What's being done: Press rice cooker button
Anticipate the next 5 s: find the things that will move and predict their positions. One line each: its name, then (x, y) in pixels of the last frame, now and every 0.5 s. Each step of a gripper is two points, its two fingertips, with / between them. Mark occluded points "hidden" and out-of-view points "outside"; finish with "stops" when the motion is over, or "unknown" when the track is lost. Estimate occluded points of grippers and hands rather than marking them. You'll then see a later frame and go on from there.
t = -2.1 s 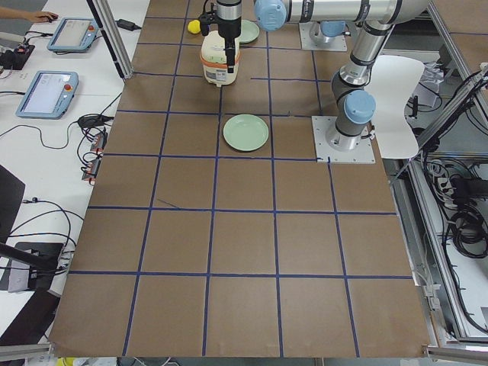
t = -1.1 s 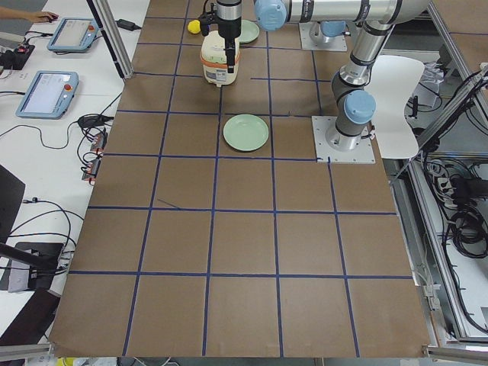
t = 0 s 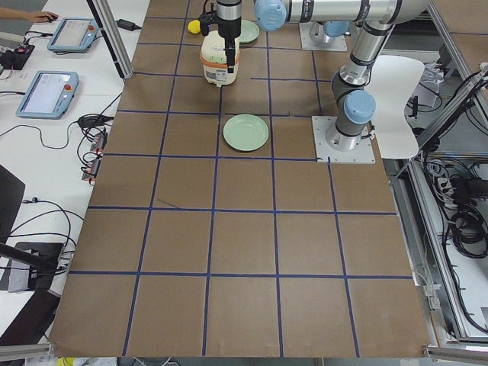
robot's right gripper: outside outside outside outside outside outside (223, 3)/outside (222, 22)/(223, 18) (223, 22)/(223, 22) (222, 25)/(222, 25) (220, 27)/(220, 27)

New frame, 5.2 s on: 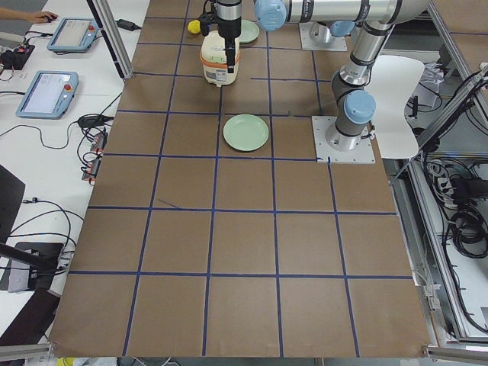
robot's right gripper: (220, 29)/(220, 29) (219, 31)/(219, 31) (219, 33)/(219, 33) (219, 33)/(219, 33) (217, 19)/(218, 18) (219, 10)/(220, 7) (224, 19)/(224, 18) (223, 27)/(223, 26) (221, 30)/(222, 29) stops

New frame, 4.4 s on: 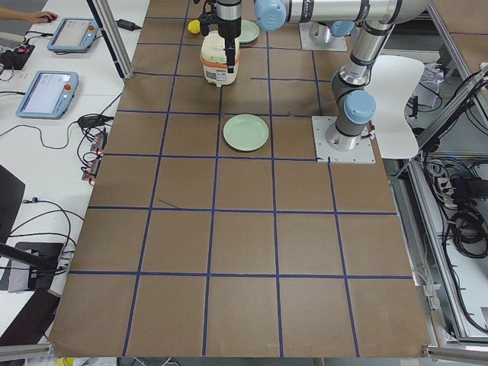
robot's right gripper: (221, 31)/(221, 30) (221, 32)/(221, 32) (221, 33)/(221, 32) (214, 16)/(216, 13) outside outside stops

